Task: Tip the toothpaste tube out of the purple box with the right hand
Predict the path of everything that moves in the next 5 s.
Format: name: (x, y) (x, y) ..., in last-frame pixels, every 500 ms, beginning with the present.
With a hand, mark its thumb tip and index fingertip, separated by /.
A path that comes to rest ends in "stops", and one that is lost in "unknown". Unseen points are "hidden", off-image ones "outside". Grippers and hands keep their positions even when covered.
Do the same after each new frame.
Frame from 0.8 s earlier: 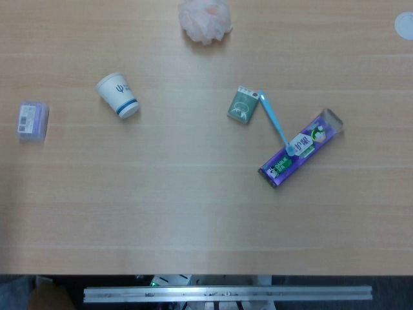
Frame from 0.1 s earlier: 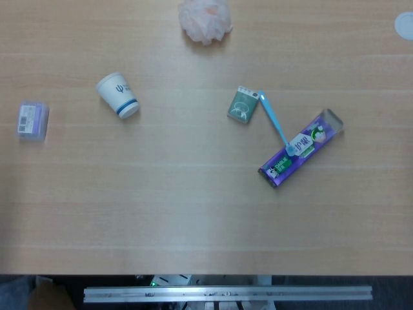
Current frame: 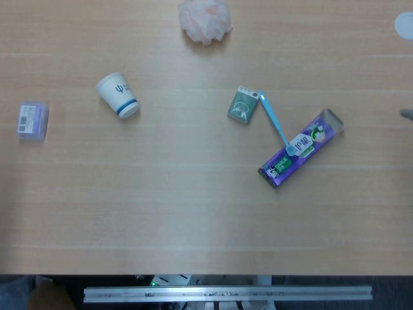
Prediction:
purple toothpaste box: (300, 149) (300, 149) (300, 149) (300, 149) (305, 147) (307, 150) (307, 150) (310, 146) (314, 143) stops
blue toothbrush: (276, 122) (276, 122) (276, 122) (276, 122) (274, 122) (274, 127) (274, 127) (266, 131) (259, 135) stops
right robot hand: (412, 163)/(400, 112) (341, 180)/(301, 137) (305, 187)/(251, 151) (272, 189)/(225, 165) (284, 190)/(246, 171) (325, 192)/(290, 169) (323, 195)/(279, 169) (339, 187)/(300, 168) (355, 179)/(317, 160) (366, 171)/(321, 125) (355, 163)/(315, 115)

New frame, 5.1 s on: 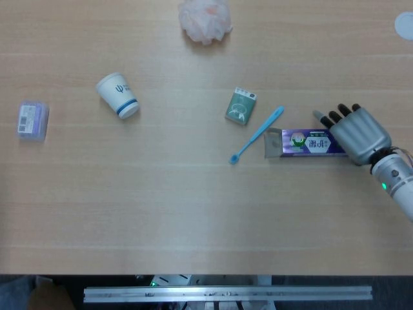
purple toothpaste box: (316, 143) (316, 142) (312, 136) (298, 121) (281, 112) (286, 105) (289, 119) (302, 136) (310, 147) stops
toothpaste tube: hidden hidden hidden hidden (271, 120) (202, 167) stops
right robot hand: (353, 161)/(314, 112) (345, 157)/(321, 125) (340, 147)/(320, 121) (326, 128)/(303, 106) (302, 116)/(278, 96) (295, 113)/(275, 91) (316, 125)/(294, 101) (340, 147)/(305, 109) (351, 148)/(319, 105) (409, 129)/(396, 75) outside

